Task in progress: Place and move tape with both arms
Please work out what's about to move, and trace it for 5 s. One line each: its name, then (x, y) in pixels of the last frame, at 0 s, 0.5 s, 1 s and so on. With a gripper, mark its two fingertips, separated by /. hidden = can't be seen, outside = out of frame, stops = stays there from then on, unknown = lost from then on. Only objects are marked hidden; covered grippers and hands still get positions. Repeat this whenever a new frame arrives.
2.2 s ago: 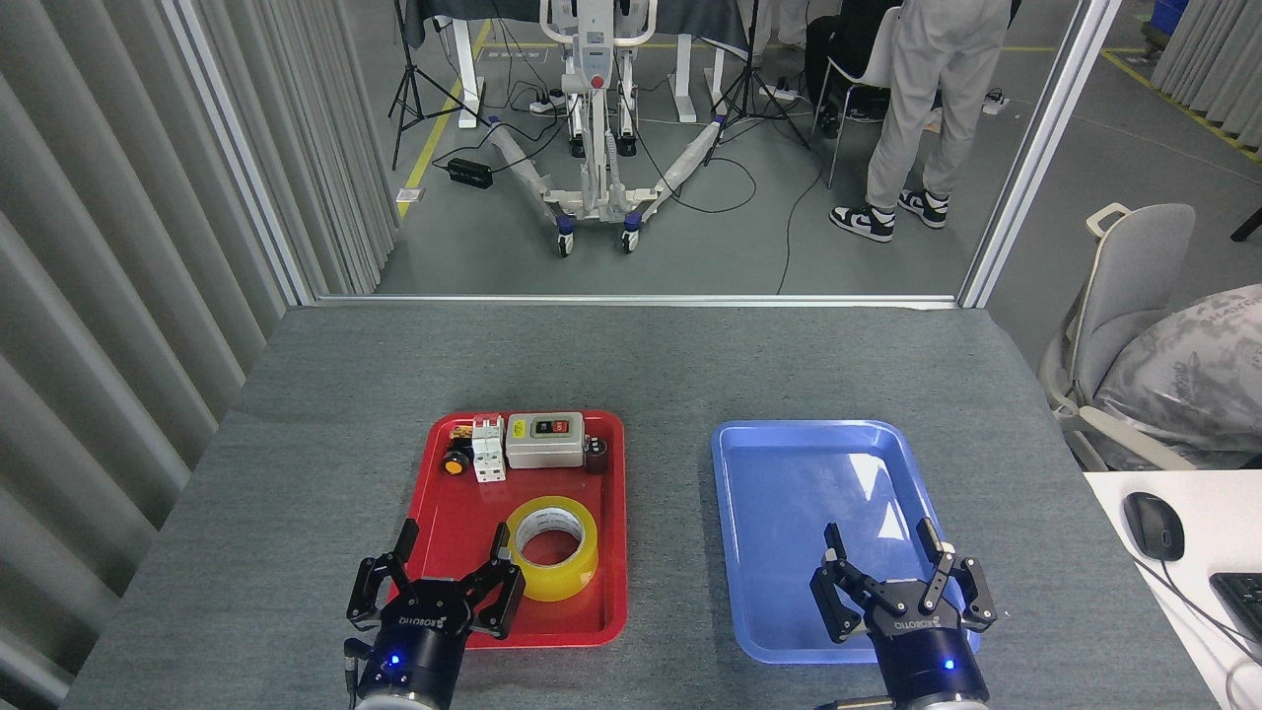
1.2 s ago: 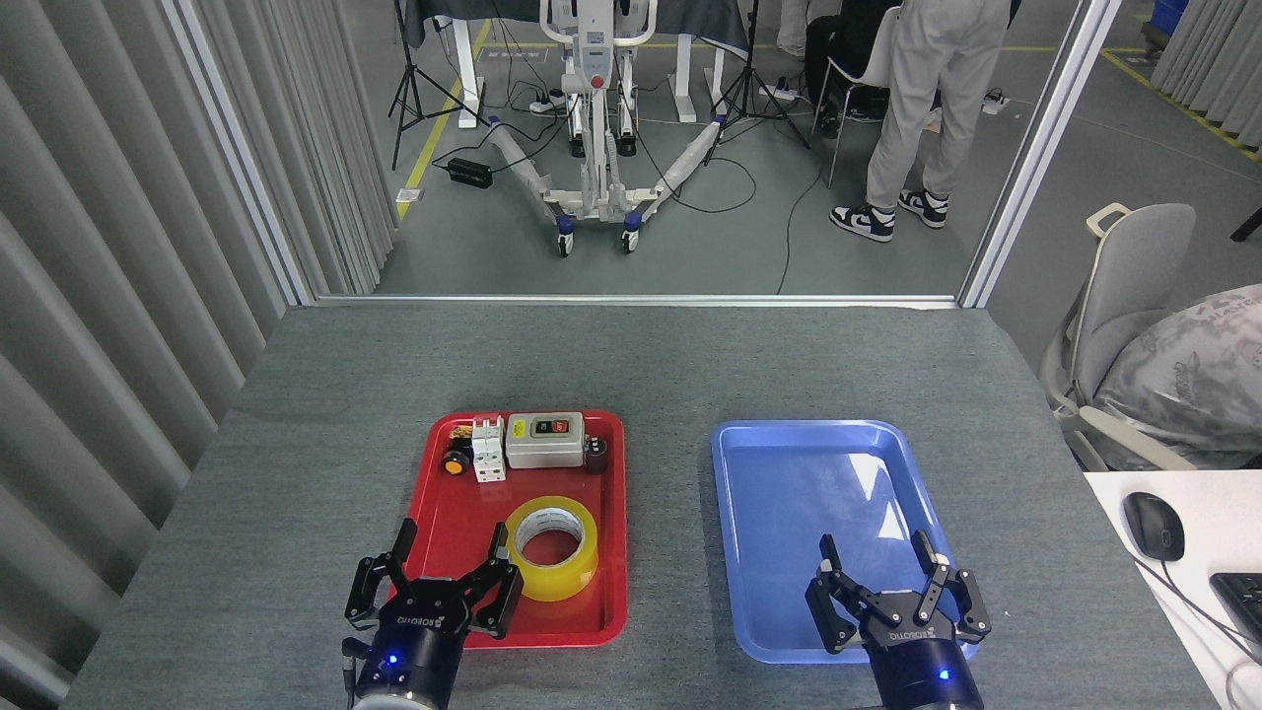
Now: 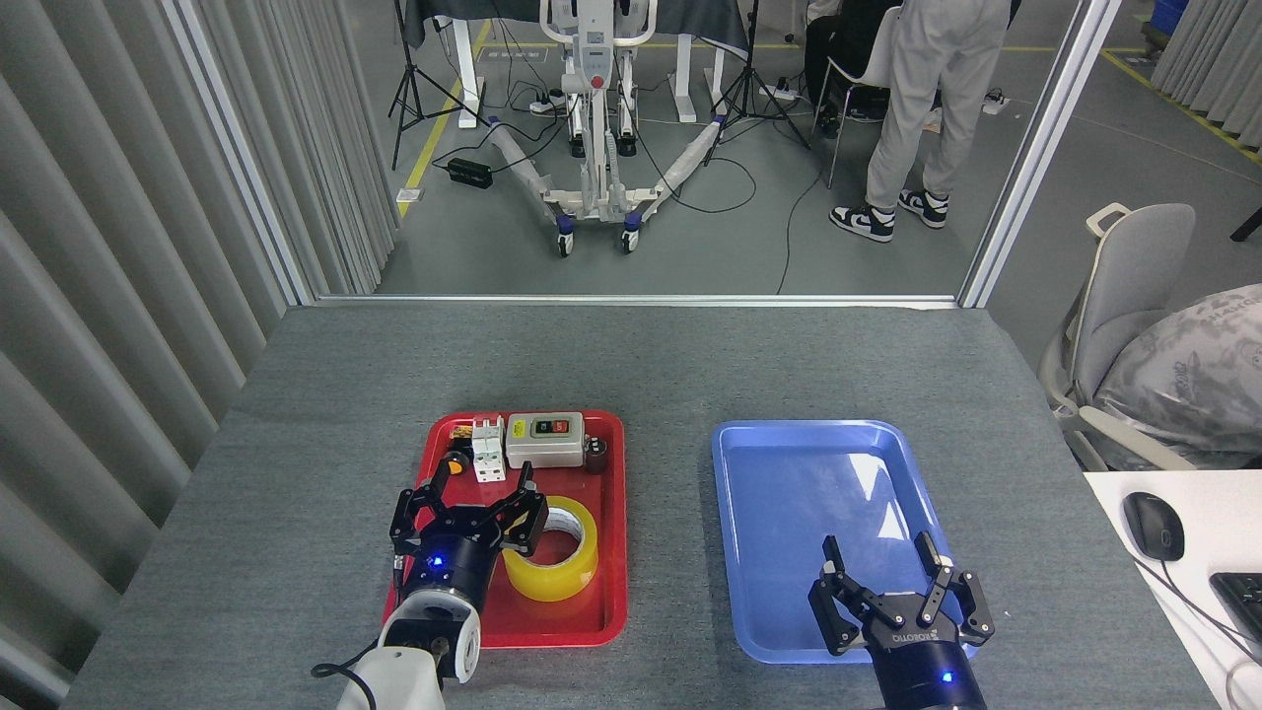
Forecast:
yellow tape roll: (552, 546) (552, 546) (552, 546) (552, 546) (552, 546) (552, 546) (552, 546) (549, 549) (546, 556) (551, 533) (547, 469)
robot's left gripper: (454, 457)/(529, 459) (483, 449)/(556, 455) (477, 502)/(548, 507) (488, 523)/(557, 522) (464, 513)/(532, 515) (473, 514)/(540, 527) (478, 516)/(542, 531) (477, 537)/(540, 553) (503, 541)/(528, 547) (517, 530)/(518, 531) (526, 470)/(526, 470)

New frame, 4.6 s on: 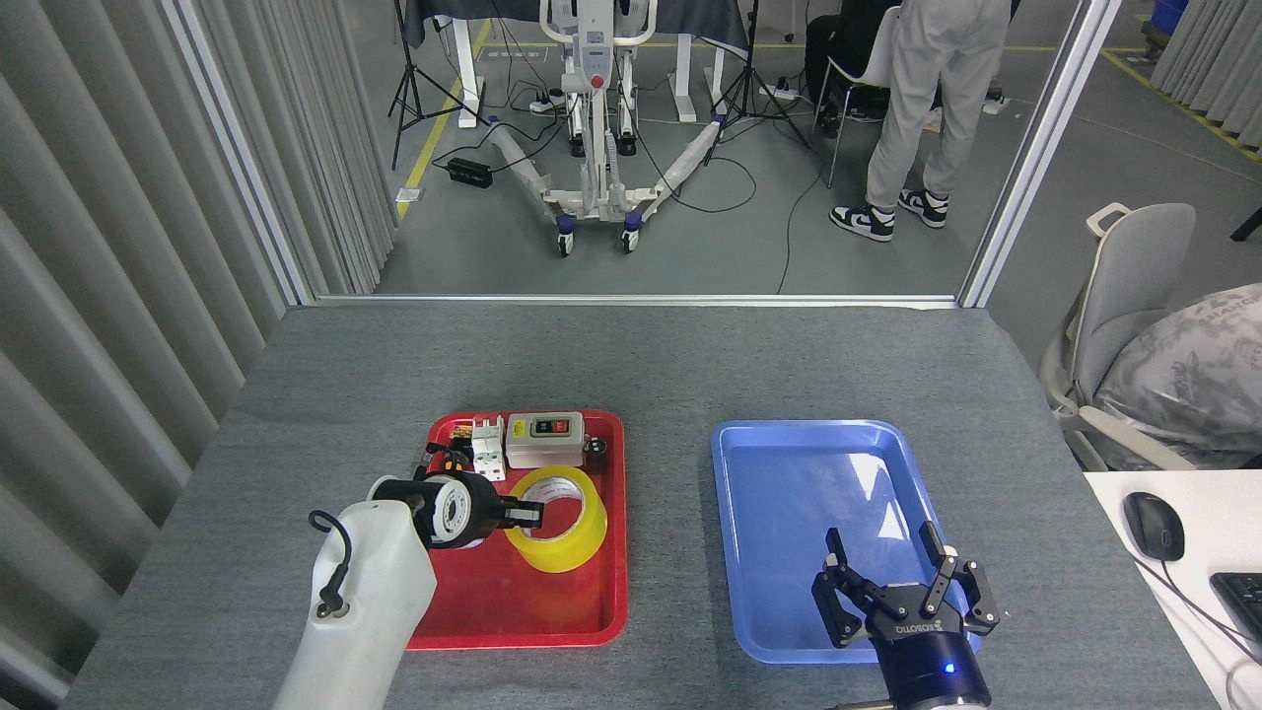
yellow tape roll: (554, 519) (545, 460) (556, 542) (557, 603) (602, 627) (609, 629) (603, 632) (600, 632) (601, 632) (601, 640) (595, 646)
robot's left gripper: (526, 506)/(526, 506) (520, 470)/(520, 470) (550, 541)/(550, 541) (558, 593)/(558, 593) (600, 614)/(600, 614) (606, 616)/(606, 616) (607, 618)/(607, 618) (608, 623)/(608, 623) (607, 619)/(607, 619) (606, 627)/(605, 627) (596, 618)/(593, 620)
robot's right gripper: (918, 525)/(832, 533) (922, 528)/(835, 536) (936, 474)/(866, 490) (858, 565)/(829, 630) (741, 589)/(716, 680) (668, 547)/(639, 627) (628, 545)/(601, 606) (600, 554)/(580, 602) (593, 569)/(580, 606) (595, 585)/(587, 607) (597, 589)/(590, 609)

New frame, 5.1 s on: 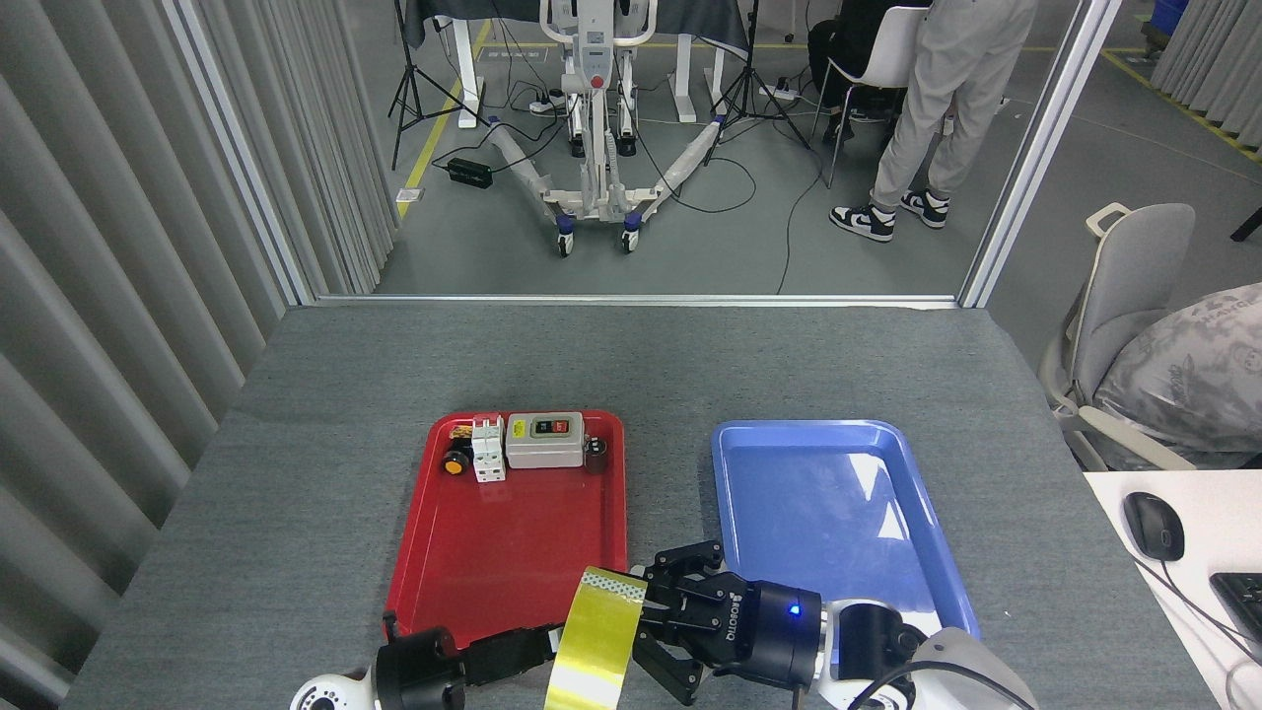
yellow tape roll: (594, 647) (596, 653) (663, 648) (798, 572) (863, 543) (876, 522) (849, 521) (834, 525) (833, 533) stops
robot's left gripper: (593, 617)/(590, 621) (582, 602)/(577, 608) (540, 562)/(537, 560) (388, 517)/(438, 492) (318, 517)/(394, 491) (308, 509)/(387, 509) (327, 520)/(407, 526) (361, 517)/(440, 521) stops
robot's right gripper: (596, 590)/(590, 610) (596, 593)/(591, 612) (649, 597)/(644, 613) (826, 530)/(817, 538) (897, 532)/(885, 533) (933, 519)/(920, 518) (874, 524)/(861, 524) (871, 527)/(849, 526) (880, 534)/(849, 534) (891, 511)/(836, 511) (936, 432)/(866, 439)

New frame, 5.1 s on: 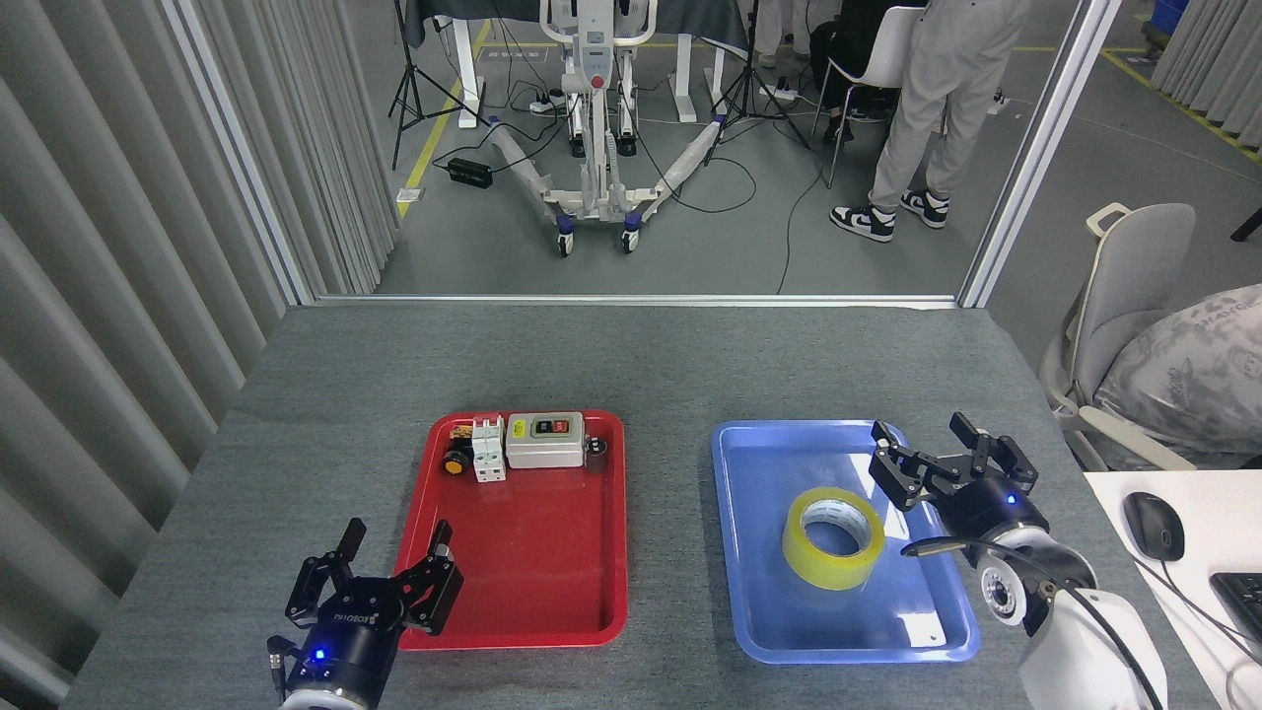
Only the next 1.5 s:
robot's left gripper: (369, 515)/(447, 518) (359, 507)/(444, 515) (394, 510)/(479, 519) (391, 513)/(476, 520)
robot's right gripper: (947, 421)/(876, 430) (1040, 518)/(951, 521) (1066, 551)/(974, 555) (1071, 559)/(978, 563)

